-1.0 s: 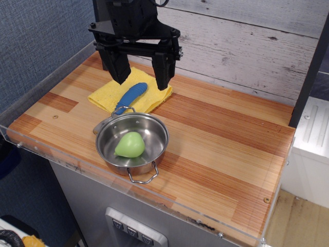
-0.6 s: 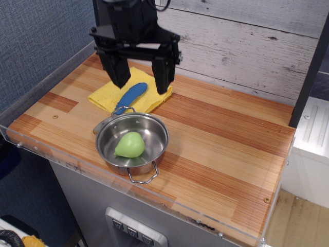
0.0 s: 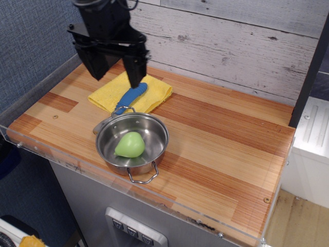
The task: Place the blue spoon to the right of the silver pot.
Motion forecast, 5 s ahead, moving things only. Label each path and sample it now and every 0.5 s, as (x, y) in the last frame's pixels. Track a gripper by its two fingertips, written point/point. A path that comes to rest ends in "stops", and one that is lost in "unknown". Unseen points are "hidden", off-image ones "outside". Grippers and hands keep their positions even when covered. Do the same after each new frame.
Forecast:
blue-handled spoon: (121, 108) (121, 108) (121, 108) (121, 108) (121, 108) (120, 108) (122, 109) (119, 95) (113, 74) (143, 29) (184, 26)
silver pot: (133, 144) (133, 144) (133, 144) (133, 144) (133, 144) (133, 144) (135, 145) (138, 145) (142, 146) stops
green toy pear: (130, 145) (130, 145) (130, 145) (130, 145) (130, 145) (130, 145) (133, 146) (135, 146) (137, 145) stops
black robot gripper: (98, 80)/(135, 88) (96, 82)/(130, 88) (106, 85)/(139, 88) (107, 92)/(140, 97) (111, 99)/(142, 104) (116, 102)/(141, 107) (121, 102)/(138, 106) (118, 87)/(136, 90) (113, 61)/(132, 64) (141, 14)/(163, 17) (180, 11)/(205, 12)

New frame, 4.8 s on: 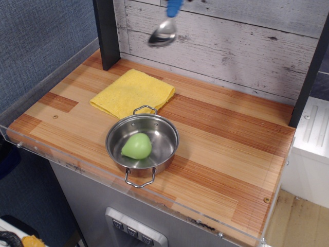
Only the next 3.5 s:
blue-handled spoon: (170, 15) (200, 44) (212, 81) (224, 117) (235, 154) (241, 152) stops
black robot gripper: (167, 0)/(190, 2) (197, 29)/(222, 31) (208, 67)/(232, 70) (219, 105)/(242, 109) (230, 143)/(252, 148) (231, 143)/(260, 148) (226, 136)/(268, 146) (232, 90)/(281, 95)

